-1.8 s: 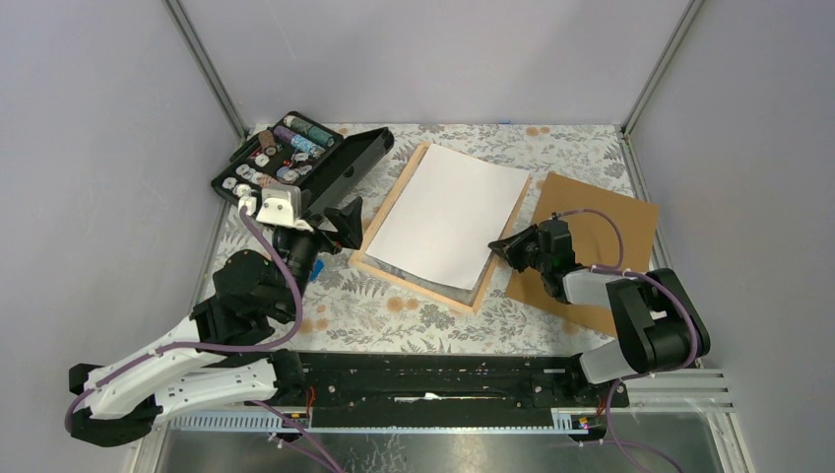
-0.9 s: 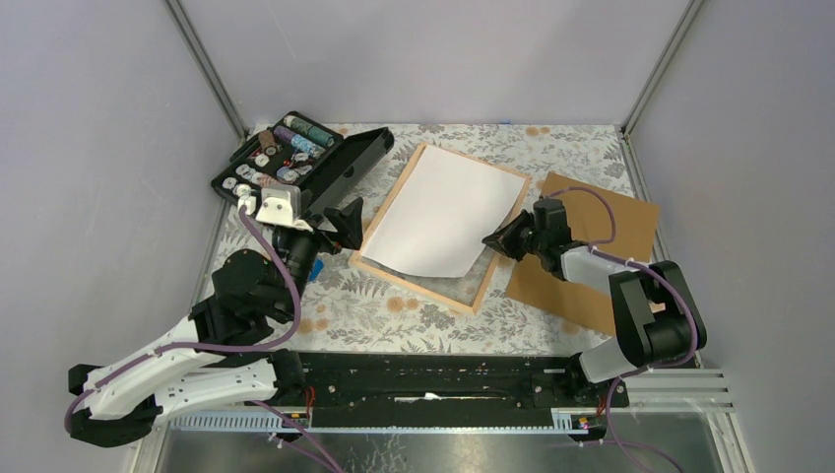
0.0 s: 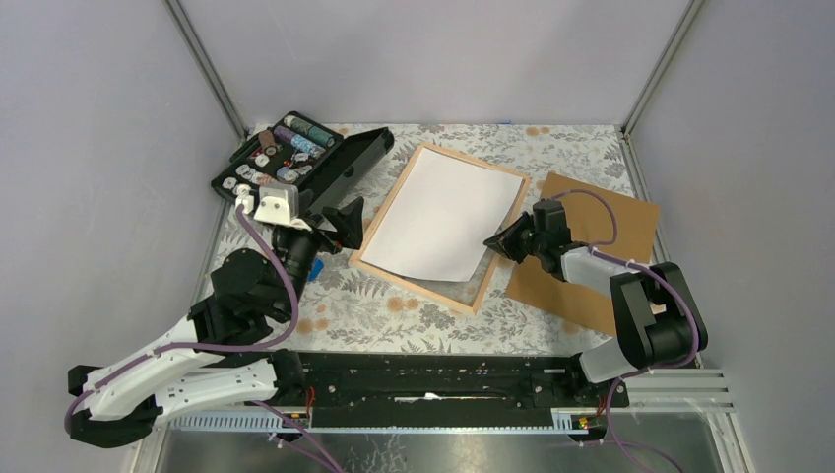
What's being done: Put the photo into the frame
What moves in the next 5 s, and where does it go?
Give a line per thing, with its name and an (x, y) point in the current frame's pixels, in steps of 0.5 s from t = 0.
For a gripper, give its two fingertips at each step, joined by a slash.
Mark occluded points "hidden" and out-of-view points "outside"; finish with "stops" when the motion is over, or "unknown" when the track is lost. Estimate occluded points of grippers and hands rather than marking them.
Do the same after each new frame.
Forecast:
brown backing board: (587, 253) (587, 253) (587, 253) (587, 253) (587, 253) (588, 253) (590, 249) (590, 244) (582, 242) (570, 239) (559, 237)
robot's left gripper: (315, 190)/(363, 197) (316, 190)/(364, 197) (316, 191)/(364, 197) (320, 191)/(367, 198) (406, 211)/(446, 230) (500, 285)/(531, 298) (503, 287)/(536, 296) (509, 283)/(543, 285) (512, 283)/(538, 277) (501, 276)/(525, 268) (478, 268)/(501, 260)
robot's right gripper: (486, 242)/(486, 242) (479, 247)/(479, 247) (480, 244)/(491, 252) (512, 244)/(545, 257) (563, 249)/(589, 273) (594, 268)/(613, 299) (598, 269)/(615, 301) (597, 265)/(614, 295) (581, 259)/(596, 286) (565, 251)/(579, 276) (550, 258)/(564, 283)

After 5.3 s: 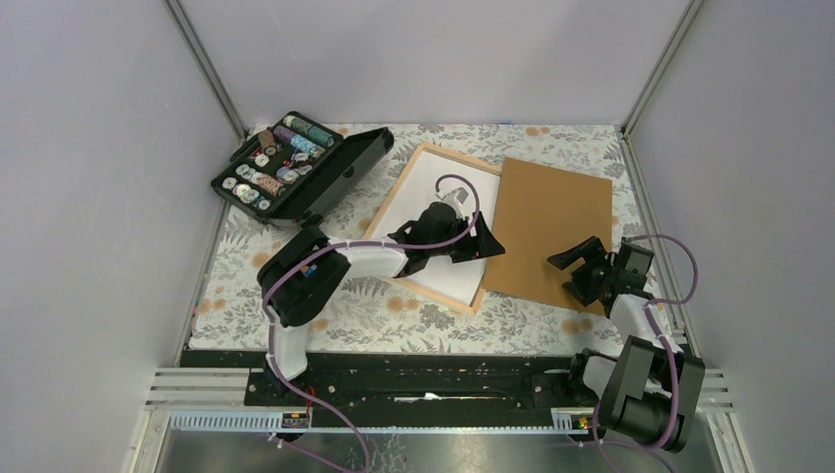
brown backing board: (551, 235) (551, 234) (553, 234) (556, 227) (569, 217) (582, 216) (561, 247) (561, 252) (577, 248) (563, 221) (507, 195)
robot's left gripper: (483, 253)/(504, 249) (489, 248)/(501, 244) (495, 244)/(502, 241) (505, 234)/(505, 234) (529, 198)/(529, 198) (556, 215)/(556, 215) (562, 224)/(562, 224) (568, 237)/(568, 237) (545, 235)/(580, 271) (423, 160)/(467, 186) (396, 174)/(443, 197)
robot's right gripper: (549, 259)/(563, 283) (548, 259)/(563, 282) (548, 258)/(563, 281) (548, 256)/(565, 279) (576, 219)/(602, 244) (618, 145)/(655, 173) (592, 170)/(629, 192) (591, 196)/(612, 211) (609, 220)/(609, 220) (621, 188)/(621, 188) (547, 159)/(547, 159)

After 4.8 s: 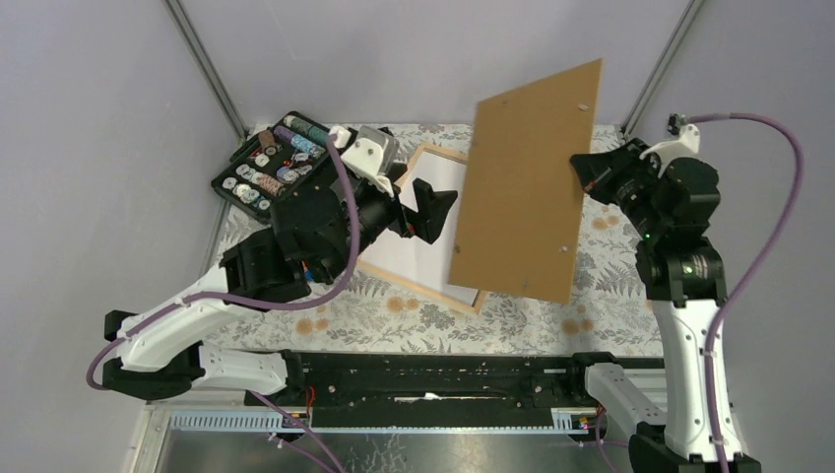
wooden picture frame: (444, 225) (444, 225) (444, 225) (444, 225) (443, 225) (438, 223) (431, 220) (431, 220) (431, 220) (438, 225) (458, 238)
brown backing board: (526, 184) (478, 213) (466, 209) (452, 212) (448, 214) (442, 214) (433, 214) (431, 220) (431, 220) (438, 225) (458, 238)
robot's left gripper: (408, 166)/(455, 190) (379, 172)/(428, 192) (381, 170)/(430, 190) (381, 168)/(429, 186) (383, 167)/(430, 185) (385, 166)/(432, 183) (386, 165)/(432, 182) (387, 166)/(433, 182) (388, 167)/(433, 184) (399, 178)/(445, 197) (410, 193)/(454, 209)
robot's right gripper: (574, 156)/(574, 156) (528, 186)/(528, 186) (516, 187)/(516, 187) (499, 192)/(499, 192) (496, 198)/(496, 198) (491, 199)/(491, 199) (479, 200)/(481, 203) (474, 213)/(495, 222) (482, 249)/(504, 255) (478, 258)/(492, 262) (519, 271)/(538, 284)

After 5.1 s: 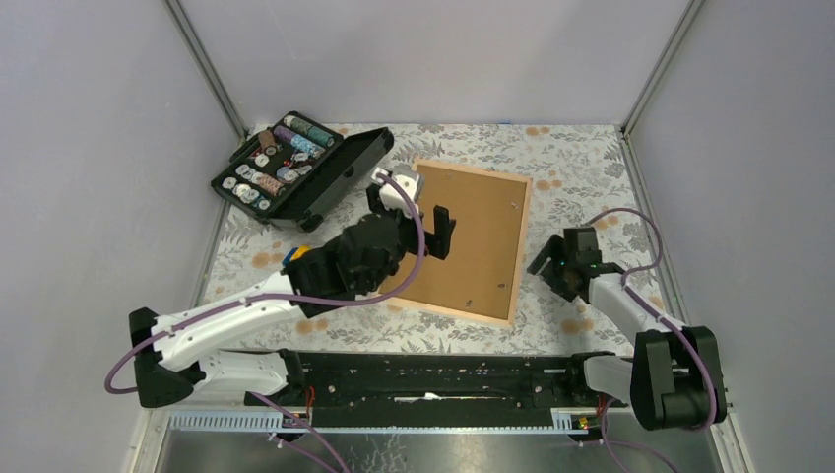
wooden picture frame: (461, 240) (461, 240) (461, 240) (461, 240) (461, 240) (461, 241) (462, 241) (462, 241) (464, 240) (472, 239) (484, 232)
brown backing board: (461, 240) (461, 240) (461, 240) (461, 240) (461, 240) (461, 241) (462, 241) (462, 241) (464, 240) (472, 239) (484, 232)
robot's left gripper: (412, 206)/(454, 220) (387, 262)/(424, 266) (376, 281)/(412, 280) (383, 293)/(415, 289) (390, 306)/(421, 303) (391, 306)/(423, 304) (391, 306)/(423, 304) (392, 288)/(425, 288) (372, 281)/(408, 278) (390, 291)/(424, 289) (421, 297)/(454, 300)
robot's right gripper: (528, 269)/(551, 287) (509, 277)/(537, 294) (502, 285)/(532, 300) (499, 280)/(529, 293) (503, 283)/(523, 290) (507, 288)/(517, 291) (516, 288)/(522, 289) (499, 274)/(528, 280) (496, 274)/(527, 281) (500, 270)/(531, 278) (517, 248)/(551, 252)

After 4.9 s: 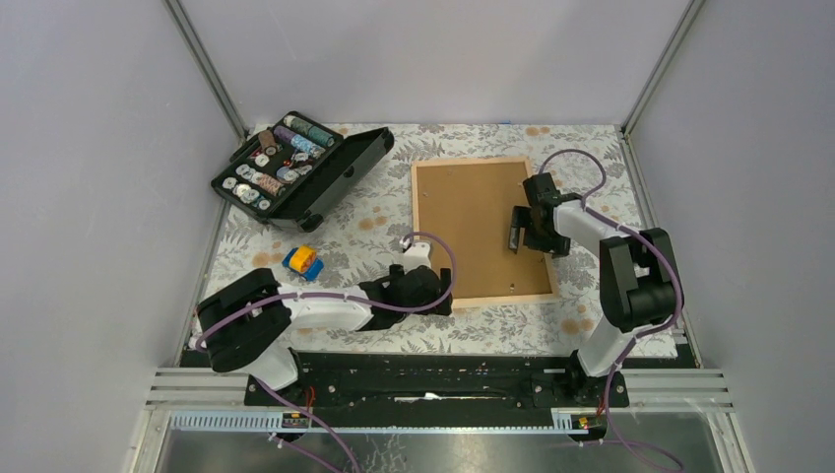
wooden picture frame: (483, 233) (493, 230) (493, 230) (493, 230) (490, 229) (490, 230) (497, 229) stops
brown backing board: (483, 233) (493, 230) (493, 230) (493, 230) (490, 229) (490, 230) (497, 229) stops
robot's left gripper: (418, 297)/(452, 300) (446, 308)/(477, 312) (448, 308)/(478, 312) (449, 309)/(478, 312) (449, 309)/(478, 312) (448, 310)/(477, 313) (473, 318)/(501, 324) (491, 338)/(520, 350) (446, 277)/(474, 290) (421, 208)/(457, 226) (419, 208)/(455, 227)
robot's right gripper: (516, 251)/(550, 256) (523, 239)/(558, 247) (535, 275)/(562, 288) (536, 279)/(562, 292) (541, 282)/(552, 290) (533, 279)/(549, 293) (534, 279)/(559, 297) (546, 288)/(554, 292) (549, 279)/(557, 281) (543, 268)/(555, 271) (555, 265)/(571, 280)

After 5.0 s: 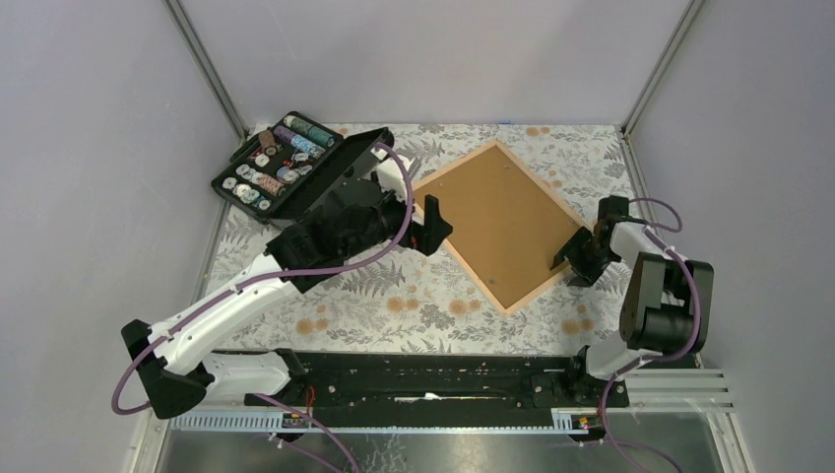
wooden picture frame: (498, 225) (497, 225) (465, 236) (456, 254) (455, 255) (455, 255) (455, 255) (455, 255) (455, 255) (459, 254) (469, 251)
brown backing board: (498, 225) (497, 225) (465, 236) (456, 254) (455, 255) (455, 255) (455, 255) (455, 255) (455, 255) (459, 254) (469, 251)
robot's left gripper: (416, 208)/(451, 226) (403, 204)/(438, 217) stops
robot's right gripper: (553, 268)/(569, 282) (556, 276)/(556, 276) (541, 265)/(542, 265) (535, 261)/(561, 265) (537, 234)/(558, 244) (538, 238)/(551, 244) (542, 244)/(549, 248) (539, 239)/(558, 247) (540, 272)/(547, 274) (543, 273)/(543, 273) (556, 257)/(556, 257)

